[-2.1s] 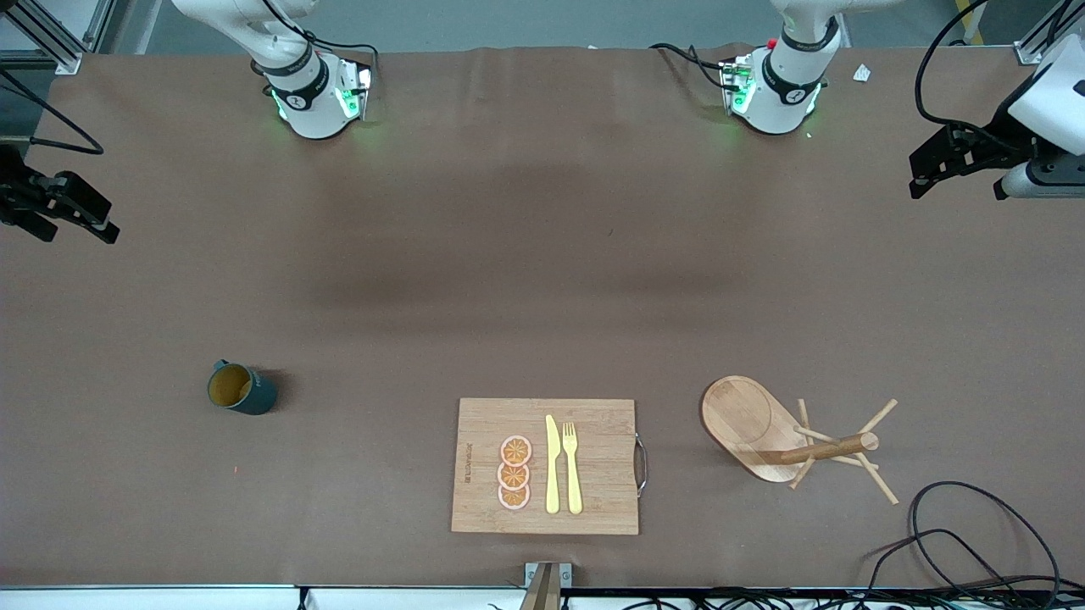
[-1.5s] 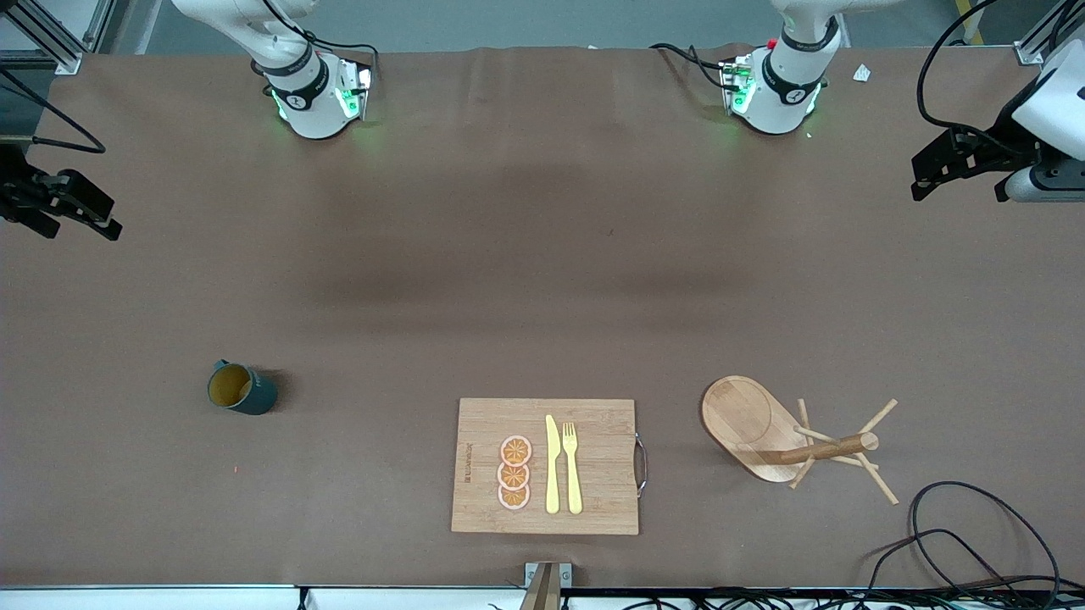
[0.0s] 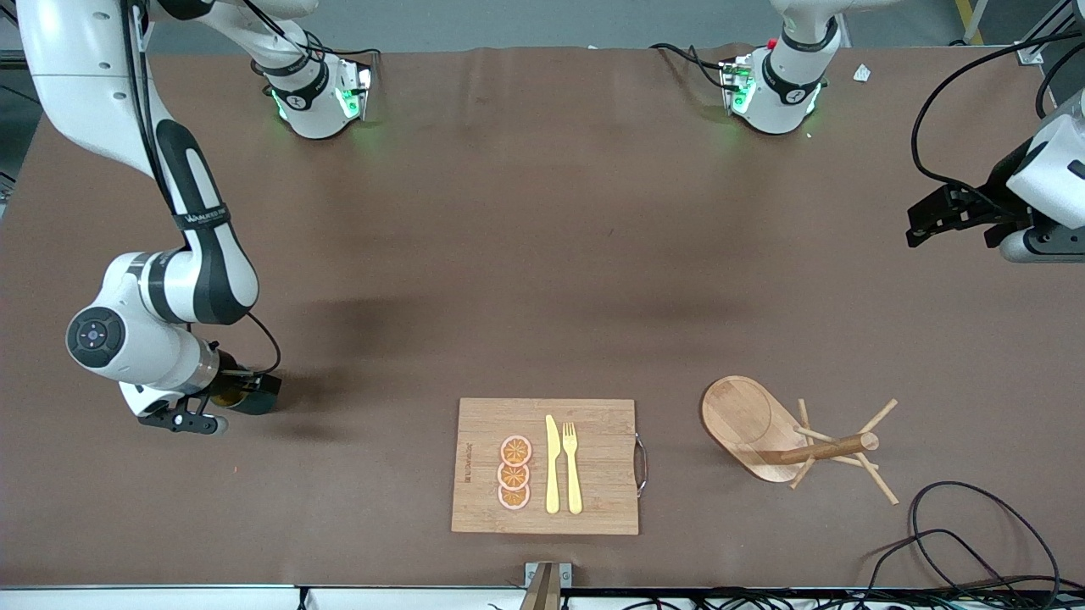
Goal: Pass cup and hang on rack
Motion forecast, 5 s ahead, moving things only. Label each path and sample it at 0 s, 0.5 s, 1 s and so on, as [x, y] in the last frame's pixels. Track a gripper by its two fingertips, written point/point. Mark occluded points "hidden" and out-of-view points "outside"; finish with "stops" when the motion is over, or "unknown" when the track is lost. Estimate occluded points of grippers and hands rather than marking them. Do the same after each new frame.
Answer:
dark teal cup: [242, 388] [242, 388] [265, 393] [365, 380] [485, 350] [542, 335] [599, 320] [629, 312] stops
robot's left gripper: [911, 242]/[983, 242] [908, 252]/[979, 252] [911, 253]/[983, 253] [915, 255]/[988, 255] [918, 260]/[991, 260] [930, 248]/[1006, 249] [922, 248]/[998, 249] [915, 239]/[991, 241] [910, 234]/[985, 236] [805, 223]/[876, 226] [693, 239]/[759, 235]
robot's right gripper: [228, 382]/[273, 388] [248, 387]/[259, 389] [258, 394]/[260, 395] [377, 379]/[380, 379] [555, 328]/[557, 328] [623, 313]/[626, 313] [641, 298]/[643, 298] [636, 299]/[642, 299] [625, 305]/[666, 304] [490, 375]/[545, 380] [256, 422]/[315, 417]

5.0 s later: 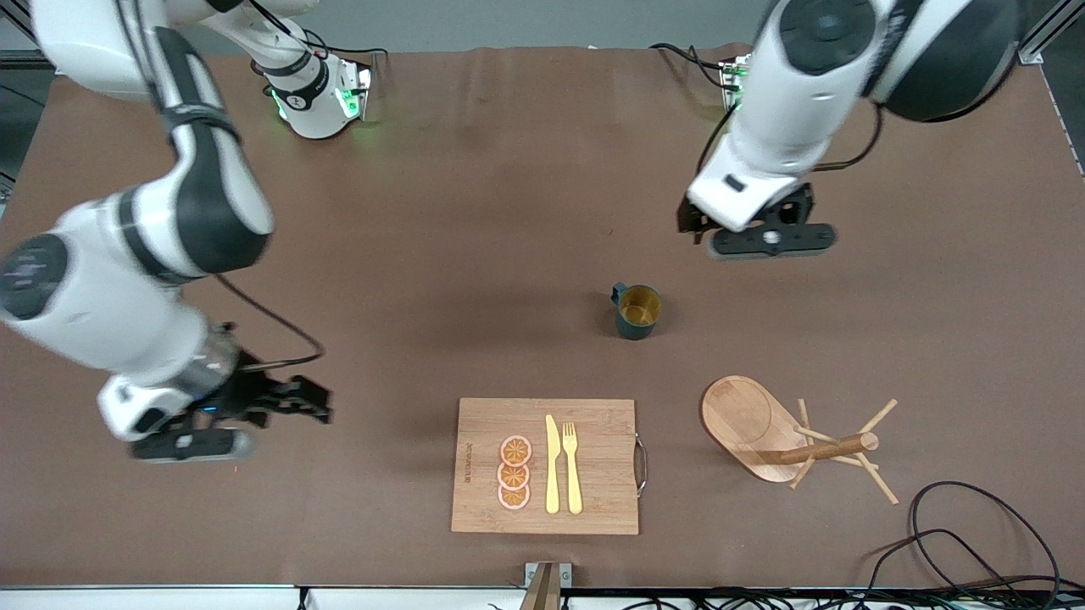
robot's left gripper: [701, 237]/[768, 234] [604, 238]/[662, 228] [557, 245]/[601, 224] [566, 262]/[603, 235] [583, 274]/[618, 248] [593, 283]/[630, 260] [605, 295]/[642, 272] [612, 310]/[648, 286] [604, 321]/[639, 297] [604, 321]/[639, 297] [611, 313]/[637, 294]
robot's right gripper: [276, 420]/[334, 417] [111, 388]/[174, 388] [49, 323]/[114, 328] [53, 282]/[118, 286] [45, 281]/[110, 285] [50, 280]/[115, 284] [48, 267]/[114, 272] stops

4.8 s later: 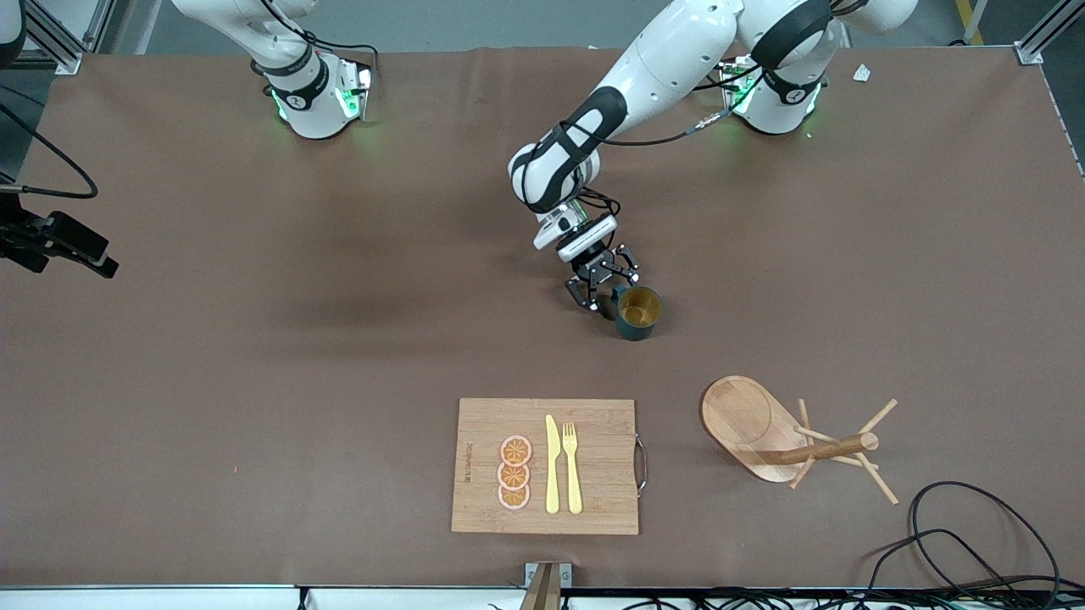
dark teal cup: [636, 312] [636, 312] [636, 312] [634, 313] [627, 319] [623, 322] [643, 327] [696, 341] [731, 364] [747, 393] [764, 422]
robot's left gripper: [606, 316]/[638, 294] [606, 310]/[629, 292] [609, 308]/[624, 296] [616, 305]/[623, 298] [601, 312]/[609, 305] [593, 313]/[600, 305] [611, 310]/[619, 301] [676, 323]/[684, 312] [726, 356]/[732, 345] [770, 400]/[770, 386] [773, 421]/[770, 407]

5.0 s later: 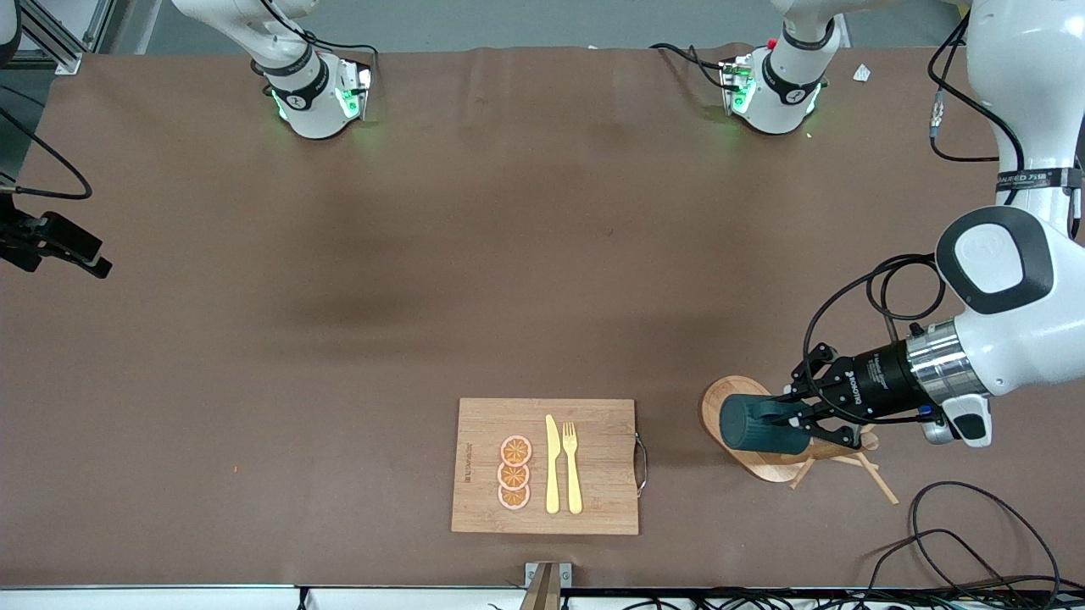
dark teal cup: [765, 424] [779, 429] [794, 434] stops
robot's left gripper: [773, 422]/[770, 408] [788, 428]/[785, 414] [803, 433]/[799, 419] [805, 435]/[802, 421] [804, 436]/[800, 422] [805, 436]/[802, 423] [812, 449]/[801, 410] [826, 454]/[809, 390] [848, 414]/[839, 352] [868, 321]/[915, 291] [908, 243]/[977, 231]

